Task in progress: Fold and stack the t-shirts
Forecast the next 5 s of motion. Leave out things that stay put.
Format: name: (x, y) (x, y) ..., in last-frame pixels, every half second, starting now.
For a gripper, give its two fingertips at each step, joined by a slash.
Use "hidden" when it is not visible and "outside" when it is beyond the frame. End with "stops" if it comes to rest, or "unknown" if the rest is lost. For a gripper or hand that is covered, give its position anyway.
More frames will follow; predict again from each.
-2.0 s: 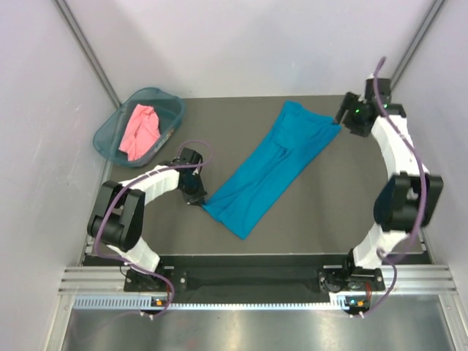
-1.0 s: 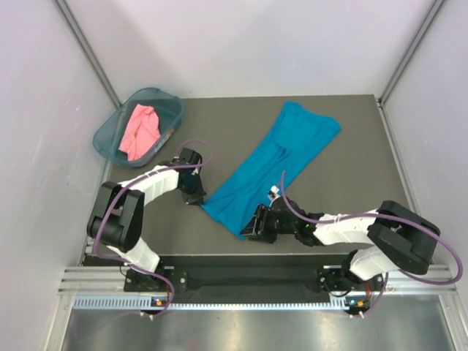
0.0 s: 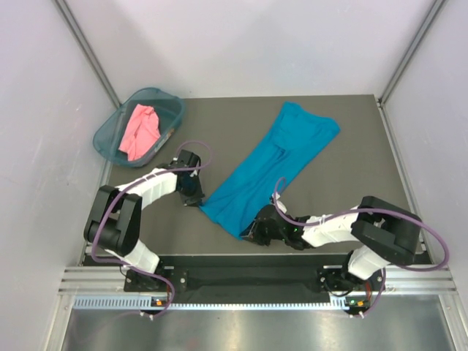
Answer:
teal t-shirt: (271, 168) (273, 177) (276, 185) (276, 186) (276, 186) (276, 186) (276, 186) (276, 186) (276, 186) (274, 186) (265, 186)
robot's left gripper: (202, 206)/(202, 206) (206, 216)/(206, 216) (220, 241)/(227, 239) (221, 192)/(241, 192) (241, 128)/(255, 127) (256, 121)/(266, 119) (261, 113)/(268, 110) (265, 113)/(272, 109) (271, 116)/(272, 115) (260, 118)/(260, 118) (238, 119)/(238, 119)
robot's right gripper: (240, 234)/(243, 235) (263, 243)/(263, 243) (283, 260)/(284, 260) (299, 214)/(317, 222) (319, 150)/(333, 159) (325, 131)/(335, 138) (319, 120)/(325, 125) (312, 119)/(317, 123) (312, 120)/(317, 124) (309, 119)/(313, 123) (287, 108)/(295, 114)

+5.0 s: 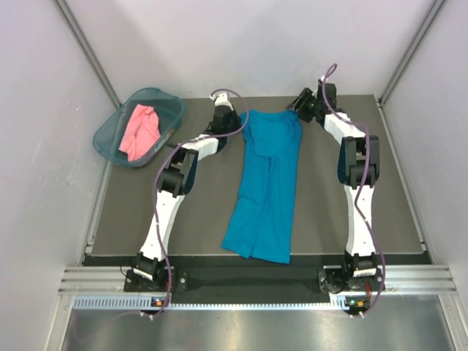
robot's left gripper: (239, 119)/(239, 119) (235, 101)/(242, 99) (242, 122)/(248, 121) (243, 125)/(247, 123) (244, 125)/(248, 124) (246, 122)/(246, 122) (243, 113)/(243, 113) (241, 125)/(241, 125) (226, 128)/(239, 125) (220, 181)/(231, 179) (219, 229)/(229, 226)
robot's right gripper: (287, 108)/(294, 114) (318, 117)/(329, 126) (316, 130)/(328, 137) (315, 139)/(326, 146) (314, 139)/(326, 146) (314, 139)/(325, 147) (310, 140)/(321, 147) (296, 122)/(303, 127) (294, 136)/(304, 141) (284, 200)/(297, 201) (288, 241)/(297, 242)

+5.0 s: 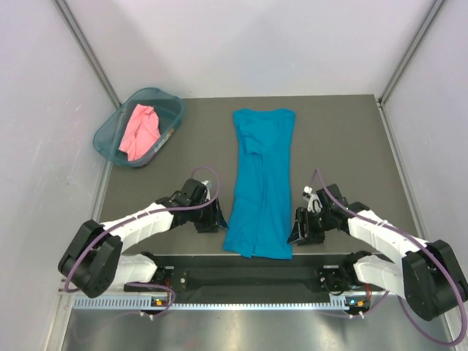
teal t-shirt: (262, 184) (262, 184) (262, 184) (262, 184) (262, 184) (261, 185) (262, 173) (262, 160) (262, 157) stops
robot's left gripper: (219, 231)/(228, 228) (218, 238)/(228, 234) (219, 244)/(228, 240) (223, 249)/(230, 245) (226, 247)/(226, 247) (227, 251)/(227, 251) (236, 224)/(236, 224) (239, 163)/(239, 163) (240, 160)/(240, 160) (241, 156)/(242, 156) (229, 149)/(234, 147)
robot's right gripper: (288, 241)/(298, 243) (288, 246)/(296, 249) (289, 251)/(297, 253) (288, 253)/(297, 256) (286, 255)/(293, 258) (288, 252)/(288, 252) (283, 223)/(283, 223) (282, 174)/(282, 174) (285, 165)/(285, 165) (285, 159)/(287, 160) (288, 148)/(297, 151)

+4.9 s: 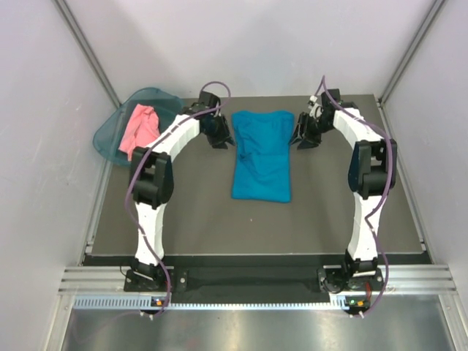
robot's left gripper: (228, 148)/(235, 145) (251, 175)/(251, 175) (240, 193)/(240, 193) (247, 184)/(247, 184) (236, 201)/(236, 201) (257, 173)/(257, 173) (250, 157)/(250, 157) (249, 145)/(249, 145) (247, 143)/(247, 143) (242, 163)/(242, 163) (241, 164)/(241, 164)
robot's right gripper: (289, 145)/(297, 149) (265, 184)/(265, 185) (279, 200)/(279, 200) (272, 193)/(272, 193) (285, 198)/(285, 198) (266, 172)/(266, 172) (270, 160)/(270, 160) (277, 153)/(277, 153) (261, 145)/(261, 146) (249, 160)/(249, 160) (249, 150)/(249, 150)

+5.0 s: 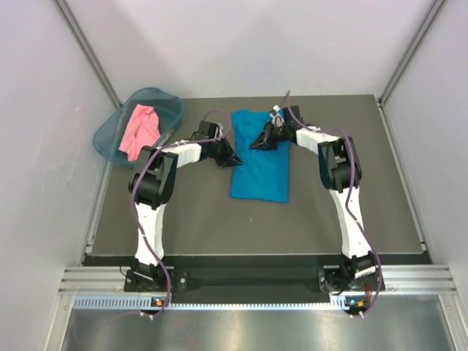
teal t-shirt: (261, 155) (261, 155) (261, 155) (261, 155) (261, 155) (261, 155) (261, 158) (258, 176) (255, 189) (254, 175) (254, 171)
robot's left gripper: (241, 163)/(241, 163) (226, 164)/(236, 160) (224, 198)/(239, 196) (227, 203)/(239, 195) (231, 197)/(237, 191) (234, 195)/(234, 195) (234, 195)/(234, 195) (232, 225)/(232, 225) (227, 224)/(227, 224) (225, 168)/(225, 168) (230, 148)/(230, 148)
robot's right gripper: (250, 148)/(250, 148) (267, 144)/(273, 147) (284, 204)/(294, 209) (284, 203)/(290, 210) (286, 196)/(292, 202) (284, 194)/(289, 201) (284, 197)/(284, 197) (283, 223)/(283, 223) (288, 230)/(288, 230) (282, 171)/(282, 171) (281, 152)/(281, 152)

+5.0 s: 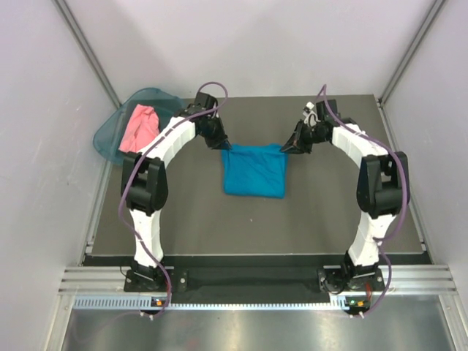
robot's left gripper: (230, 148)/(230, 148) (232, 143)/(232, 143) (222, 137)/(229, 133) (245, 146)/(246, 145) (243, 148)/(244, 148) (229, 137)/(230, 136) (216, 133)/(223, 129) (216, 153)/(229, 149) (222, 156)/(235, 152) (226, 154)/(238, 150) (236, 149)/(237, 149)
robot's right gripper: (281, 151)/(281, 151) (278, 144)/(278, 144) (286, 134)/(294, 138) (265, 154)/(265, 154) (271, 150)/(271, 150) (283, 134)/(285, 136) (289, 127)/(301, 134) (278, 150)/(293, 154) (280, 154)/(295, 157) stops

